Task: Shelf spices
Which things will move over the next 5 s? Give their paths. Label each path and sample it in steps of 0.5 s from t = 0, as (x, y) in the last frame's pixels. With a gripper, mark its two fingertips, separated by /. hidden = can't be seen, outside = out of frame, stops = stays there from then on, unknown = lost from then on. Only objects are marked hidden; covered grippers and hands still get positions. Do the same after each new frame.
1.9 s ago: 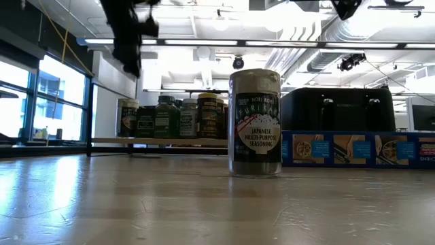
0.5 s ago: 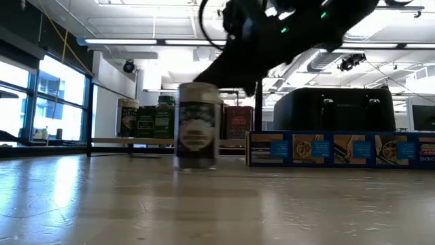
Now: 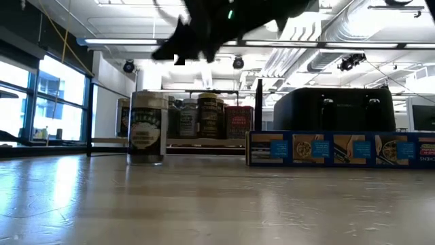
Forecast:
robot's left gripper: outside outside outside outside outside outside (165, 13)/outside (158, 70)/(155, 58) (152, 101)/(147, 90) (146, 104)/(143, 92) (150, 93)/(147, 81)
robot's right gripper: (151, 64)/(151, 64) (253, 61)/(253, 61) (254, 105)/(254, 105) (252, 106)/(252, 106) (256, 110)/(256, 110) (252, 93)/(252, 93) (258, 38)/(258, 38) (266, 30)/(266, 30) (280, 54)/(280, 54) (289, 67)/(289, 67) (289, 63)/(289, 63)

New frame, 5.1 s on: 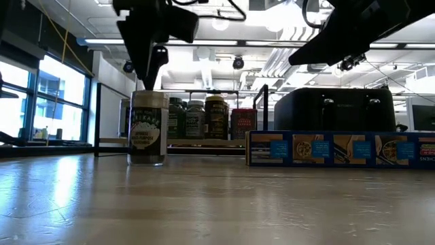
furikake seasoning jar: (148, 128) (150, 128) (151, 128) (145, 124) (128, 113) (124, 111) (123, 112) (122, 113) (123, 114) stops
robot's left gripper: (150, 92)/(144, 81) (152, 102)/(142, 95) (164, 107)/(157, 104) (161, 109)/(153, 106) (145, 103)/(136, 102) (128, 77)/(124, 77) (128, 94)/(124, 96) (129, 97)/(125, 99) (128, 96)/(124, 99) (136, 69)/(135, 70) (125, 17)/(130, 3)
robot's right gripper: (289, 63)/(289, 63) (290, 61)/(290, 61) (291, 61)/(291, 61) (293, 59)/(293, 59) (293, 59)/(293, 59) (291, 55)/(291, 55) (290, 54)/(290, 54) (290, 54)/(290, 54) (290, 54)/(290, 54) (291, 53)/(291, 53) outside

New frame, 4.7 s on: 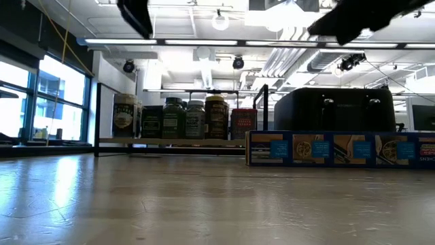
robot's left gripper: (149, 43)/(152, 39) (114, 22)/(118, 5) (134, 39)/(136, 19) (126, 62)/(125, 43) (118, 72)/(116, 52) (118, 72)/(116, 53) (119, 76)/(115, 56) (115, 72)/(108, 61) (114, 60)/(114, 59) stops
robot's right gripper: (304, 36)/(304, 36) outside outside (377, 13)/(377, 13) (369, 22)/(369, 22) (353, 23)/(353, 23) (341, 45)/(341, 45) (342, 50)/(342, 50) (341, 43)/(341, 43) (340, 60)/(340, 60) (340, 70)/(340, 70)

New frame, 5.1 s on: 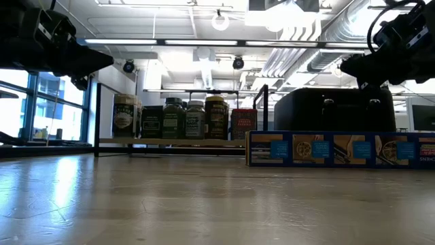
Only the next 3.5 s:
robot's right gripper: (340, 70)/(340, 70) (347, 58)/(347, 58) stops

